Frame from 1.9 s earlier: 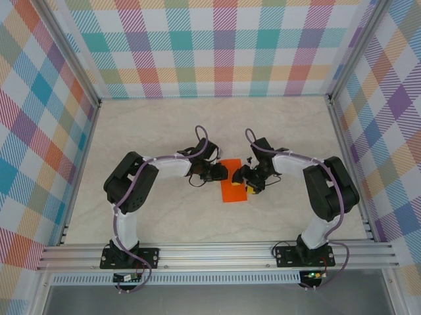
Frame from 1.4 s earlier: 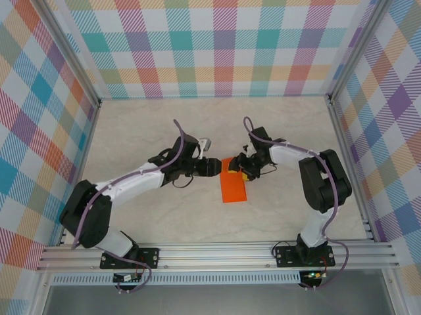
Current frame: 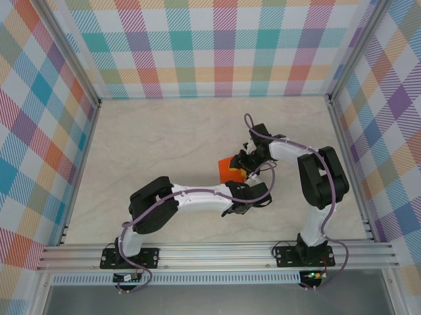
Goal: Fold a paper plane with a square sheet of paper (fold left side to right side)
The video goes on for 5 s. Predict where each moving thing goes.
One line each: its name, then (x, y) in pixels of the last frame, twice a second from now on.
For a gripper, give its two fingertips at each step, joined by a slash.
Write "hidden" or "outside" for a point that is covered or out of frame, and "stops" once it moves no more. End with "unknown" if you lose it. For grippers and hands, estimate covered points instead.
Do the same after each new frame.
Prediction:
robot's left gripper: (235, 191)/(241, 197) (236, 194)/(237, 194) (236, 194)/(236, 194) (229, 187)/(229, 187) (226, 183)/(226, 183) (223, 185)/(223, 185) (219, 185)/(219, 185) (220, 184)/(220, 184) stops
robot's right gripper: (230, 170)/(237, 174) (230, 169)/(237, 173) (241, 143)/(257, 153) (254, 168)/(269, 179) (240, 189)/(243, 191) (241, 197)/(244, 198) stops

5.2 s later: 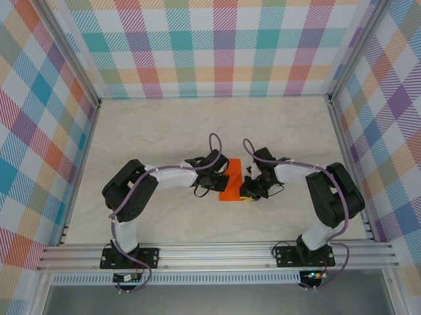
robot's left gripper: (222, 185)/(222, 185) (223, 185)/(223, 185) (223, 185)/(223, 185) (222, 185)/(222, 185) (222, 186)/(223, 186) (218, 180)/(223, 181) (227, 190)/(231, 191) (225, 193)/(228, 194) stops
robot's right gripper: (241, 197)/(243, 198) (242, 184)/(242, 184) (229, 177)/(230, 177) (230, 182)/(230, 182) (234, 184)/(234, 184) (234, 184)/(234, 184) (234, 184)/(234, 184) (234, 184)/(235, 184) (233, 179)/(233, 179) (230, 188)/(230, 188) (232, 187)/(232, 187)

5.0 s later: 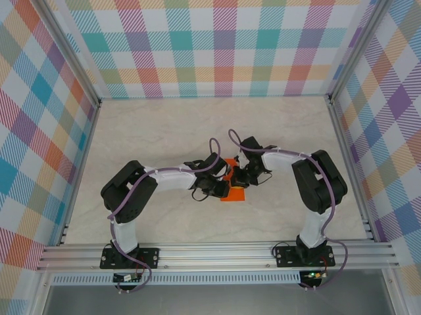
robot's left gripper: (224, 194)/(226, 194) (224, 194)/(226, 194) (224, 194)/(226, 194) (227, 194)/(230, 195) (233, 190)/(236, 190) (230, 195)/(232, 195) (227, 197)/(228, 197) (219, 201)/(220, 202) (225, 195)/(226, 195) (225, 197)/(227, 197) (216, 193)/(222, 193)
robot's right gripper: (233, 186)/(233, 186) (248, 174)/(248, 174) (234, 179)/(234, 179) (236, 182)/(236, 182) (236, 182)/(236, 182) (237, 182)/(237, 182) (237, 182)/(237, 182) (237, 182)/(237, 182) (237, 182)/(237, 182) (237, 182)/(237, 182) (237, 174)/(242, 175)

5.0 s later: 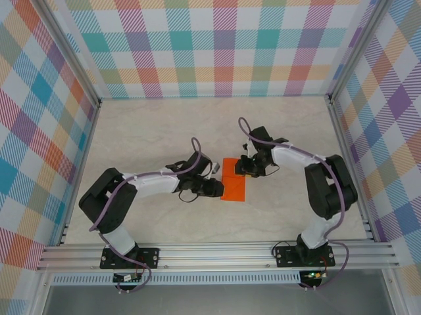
orange paper sheet: (234, 180) (234, 180) (233, 180) (233, 179) (229, 162) (225, 140) (222, 128) (219, 133) (213, 155) (211, 168) (210, 180)
robot's left gripper: (216, 192)/(222, 193) (220, 183)/(227, 182) (222, 182)/(223, 181) (221, 181)/(221, 181) (203, 174)/(215, 171) (204, 153)/(213, 148) (216, 144)/(218, 142) (216, 147)/(216, 147) (203, 168)/(203, 168) (206, 179)/(206, 179) (216, 187)/(219, 188)
robot's right gripper: (237, 174)/(242, 175) (241, 178)/(258, 180) (234, 179)/(247, 183) (229, 180)/(238, 184) (230, 176)/(230, 176) (233, 134)/(233, 134) (222, 135)/(223, 135) (226, 137)/(231, 137) (274, 152)/(302, 155) (296, 156)/(326, 160) (296, 159)/(326, 163)

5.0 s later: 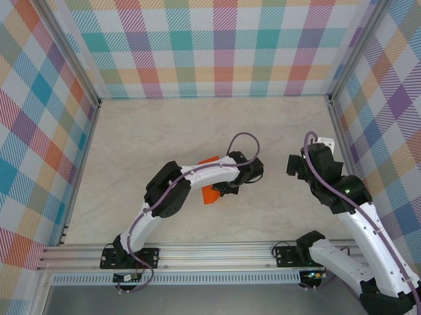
robot's left gripper: (216, 187)/(218, 188) (208, 179)/(227, 182) (182, 179)/(198, 171) (196, 181)/(208, 173) (201, 179)/(207, 175) (204, 178)/(205, 177) (205, 179)/(205, 179) (205, 179)/(205, 179) (196, 180)/(203, 176) (212, 164)/(215, 163) (219, 168)/(222, 167)
robot's right gripper: (296, 159)/(326, 163) (279, 161)/(307, 163) (227, 167)/(246, 171) (216, 167)/(233, 172) (219, 166)/(236, 169) (211, 205)/(227, 191) (203, 210)/(213, 192) (203, 196)/(204, 194) (208, 195)/(208, 195) (209, 196)/(209, 196) (212, 194)/(212, 194)

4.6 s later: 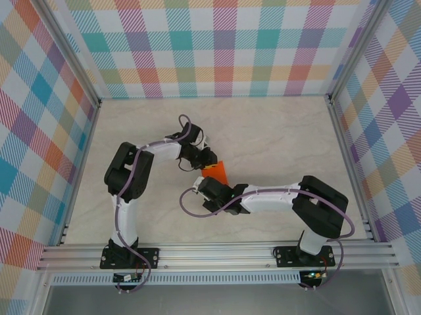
robot's left gripper: (215, 166)/(218, 164) (220, 168)/(222, 167) (220, 168)/(222, 168) (221, 168)/(223, 168) (221, 168)/(223, 168) (222, 168)/(223, 168) (222, 168)/(223, 168) (219, 162)/(224, 161) (212, 173)/(212, 172) (218, 182)/(219, 182) (216, 187)/(216, 187)
robot's right gripper: (209, 196)/(209, 196) (213, 193)/(213, 193) (223, 189)/(223, 189) (225, 188)/(225, 188) stops

